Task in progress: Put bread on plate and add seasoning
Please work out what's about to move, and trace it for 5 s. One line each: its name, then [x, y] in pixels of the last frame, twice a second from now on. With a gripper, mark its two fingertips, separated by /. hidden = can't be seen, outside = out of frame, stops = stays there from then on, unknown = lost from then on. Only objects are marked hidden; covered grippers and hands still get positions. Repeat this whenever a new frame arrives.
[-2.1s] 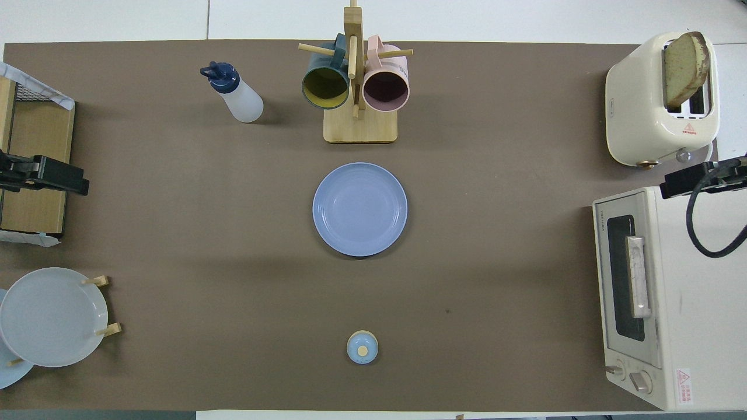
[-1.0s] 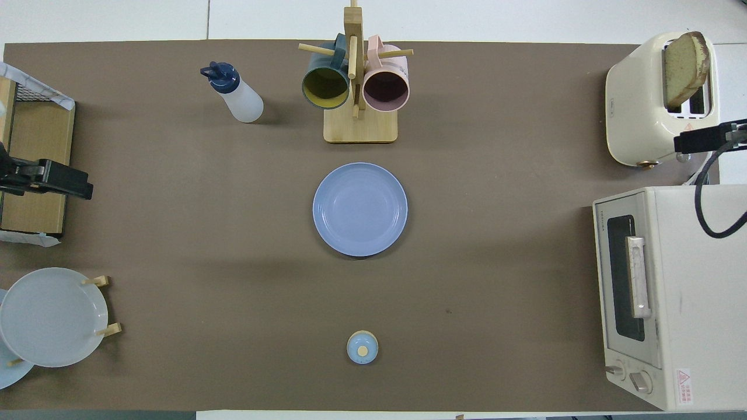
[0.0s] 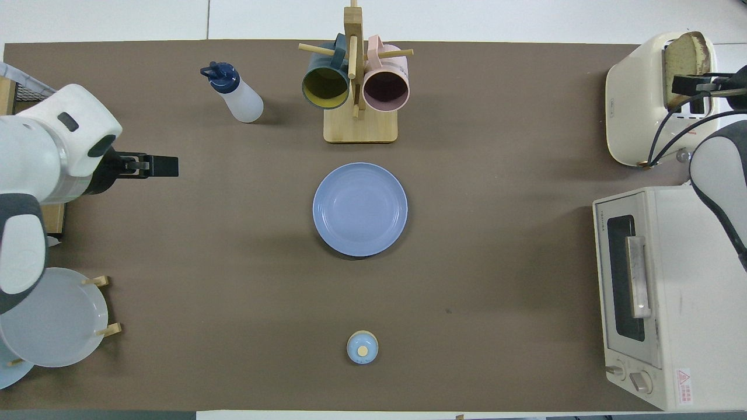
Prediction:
slice of bread: [685, 72] [686, 72] [690, 69] [685, 75] [603, 120] [465, 165] [378, 206] [356, 214] [357, 212] [358, 210] [364, 209]
squeeze bottle with blue cap: [235, 93] [235, 93] [235, 93] [235, 93] [235, 93] [235, 93] [235, 93] [234, 93] [229, 88] [225, 84] [214, 76]
robot's left gripper: [173, 164]/[118, 163] [233, 159]/[185, 159] [252, 147]/[210, 146] [254, 144]/[215, 145] [266, 126]/[226, 128] [262, 113]/[222, 116] [260, 99]/[218, 102] [260, 97]/[219, 99] [260, 97]/[220, 100] [243, 86]/[219, 88] [228, 77]/[208, 79]
robot's right gripper: [727, 75]/[678, 77] [728, 57]/[694, 61] [711, 59]/[704, 60] [722, 50]/[717, 52] [621, 95]/[616, 96] [474, 147]/[470, 148] [382, 199]/[378, 199] [364, 206]/[360, 206] [364, 202]/[361, 202] [368, 203]/[365, 203] [376, 203]/[372, 203]

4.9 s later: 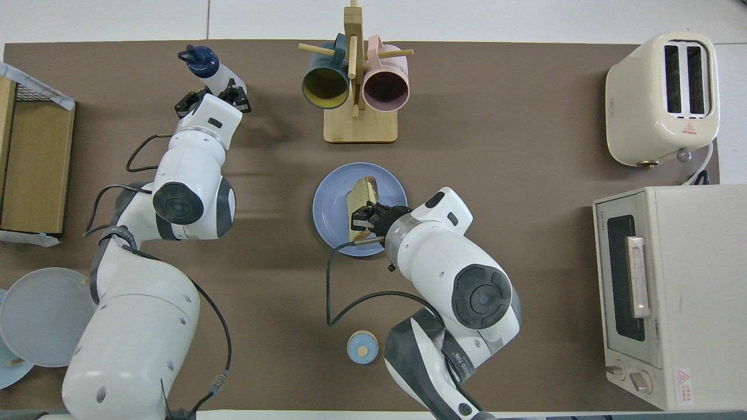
slice of bread: [363, 209] [368, 208] [378, 210] [382, 211] [382, 211] [382, 211] [382, 211] hidden hidden hidden hidden
squeeze bottle with blue cap: [217, 78] [204, 66] [195, 74] [193, 118] [197, 165] [202, 194] [211, 214] [228, 230] [238, 248] [240, 252] [238, 255]
robot's left gripper: [230, 80]/[210, 82] [219, 69]/[198, 72] [210, 86]/[187, 84] [201, 134]/[181, 123] [199, 182]/[185, 165] [198, 217]/[189, 196] [204, 231]/[198, 208] [226, 248]/[222, 225] [231, 262]/[228, 237] [233, 268]/[231, 243] [234, 269]/[231, 245]
robot's right gripper: [373, 205]/[370, 205] [384, 202]/[381, 202] [408, 208]/[374, 207] [417, 198]/[372, 195] [410, 197]/[364, 195] [406, 215]/[353, 207] [376, 228]/[324, 215] [311, 246]/[265, 235] [295, 232]/[264, 224] [288, 221]/[260, 213] [277, 224]/[250, 218]

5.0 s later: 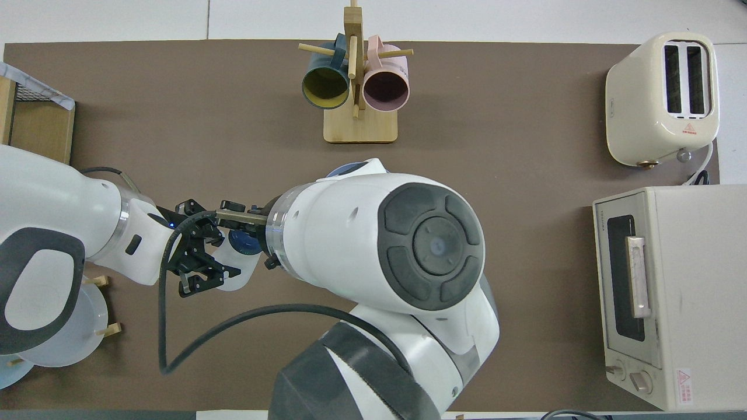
squeeze bottle with blue cap: [238, 255] [238, 258] [238, 257] [239, 256] [238, 255] [239, 255] [238, 248] [238, 251] [240, 257] [241, 255] [256, 237]
robot's left gripper: [234, 269]/[231, 245] [234, 271]/[231, 247] [234, 272]/[231, 248] [234, 272]/[231, 248] [234, 272]/[231, 248] [235, 272]/[231, 248] [234, 268]/[231, 244] [235, 270]/[231, 246] [237, 276]/[233, 252] [234, 274]/[229, 251] [241, 255]/[235, 232]
robot's right gripper: [275, 226]/[248, 220] [270, 226]/[250, 221] [262, 222]/[259, 222] [267, 218]/[246, 212] [262, 212]/[253, 210] [263, 211]/[255, 208] [248, 196]/[244, 195] [241, 177]/[233, 173] [255, 171]/[238, 162] [406, 182]/[350, 165] [594, 183]/[531, 176]

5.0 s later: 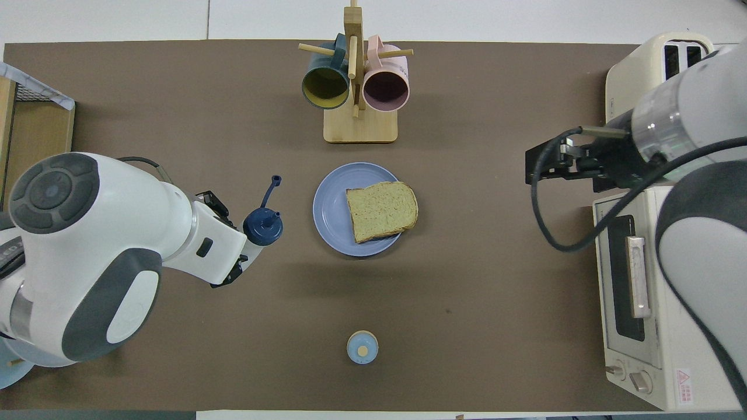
squeeze bottle with blue cap: [253, 238] [294, 219] hidden [290, 221] [285, 216] [293, 207] [294, 193] [293, 180] [297, 187] [297, 186] [315, 200]
robot's left gripper: [240, 257]/[234, 233] [286, 235]/[279, 212] [290, 236]/[284, 214] [282, 238]/[279, 216] [272, 227]/[270, 204] [278, 213]/[280, 191] [279, 197]/[285, 175] [283, 183]/[291, 161] [289, 191]/[300, 171] [266, 177]/[276, 156] [309, 205]/[320, 185]
robot's right gripper: [584, 183]/[522, 175] [685, 193]/[619, 189] [700, 202]/[635, 200] [705, 202]/[640, 200] [707, 189]/[642, 188] [711, 189]/[647, 190] stops

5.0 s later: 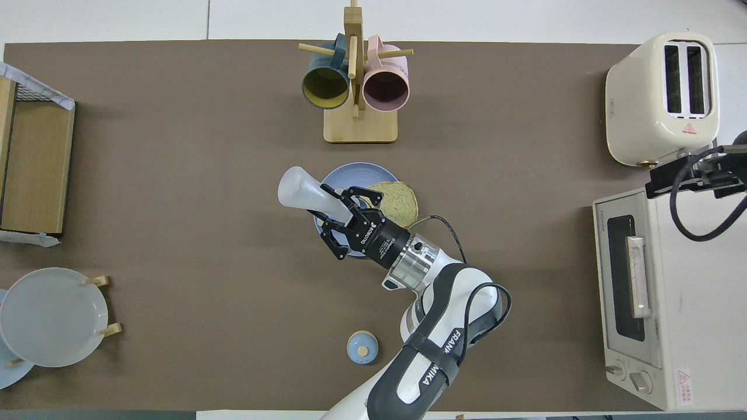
squeeze bottle with blue cap: [317, 202] [288, 177] [295, 183] [280, 176] [215, 147] hidden [196, 94] [199, 75] [209, 79] [220, 83] [228, 88]
robot's left gripper: [308, 204]/[319, 185] [272, 178]/[282, 158] [289, 190]/[300, 170] [272, 184]/[278, 161] [209, 163]/[203, 137] [201, 153]/[182, 132] [205, 117]/[180, 105] [209, 85]/[184, 84] [217, 78]/[196, 79] [232, 86]/[212, 85] [240, 91]/[220, 91]

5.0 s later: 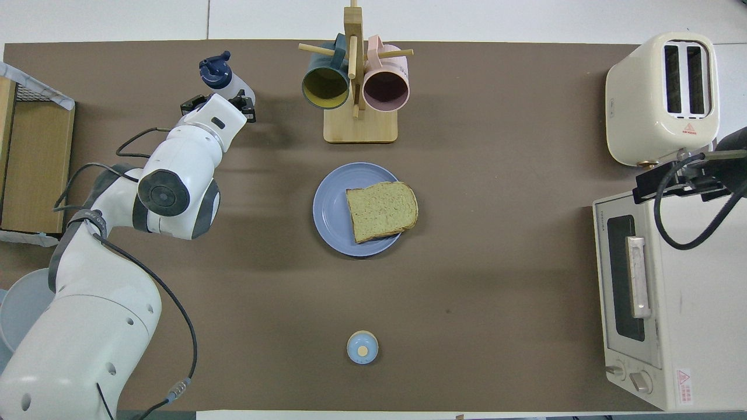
robot's left gripper: [240, 91]/[220, 90] [243, 93]/[217, 92] [250, 97]/[208, 95] [248, 114]/[207, 112] [285, 146]/[243, 142] [277, 148]/[232, 150] [240, 151]/[188, 156] [88, 174]/[27, 171] [53, 183]/outside [61, 183]/outside [71, 199]/[6, 198]

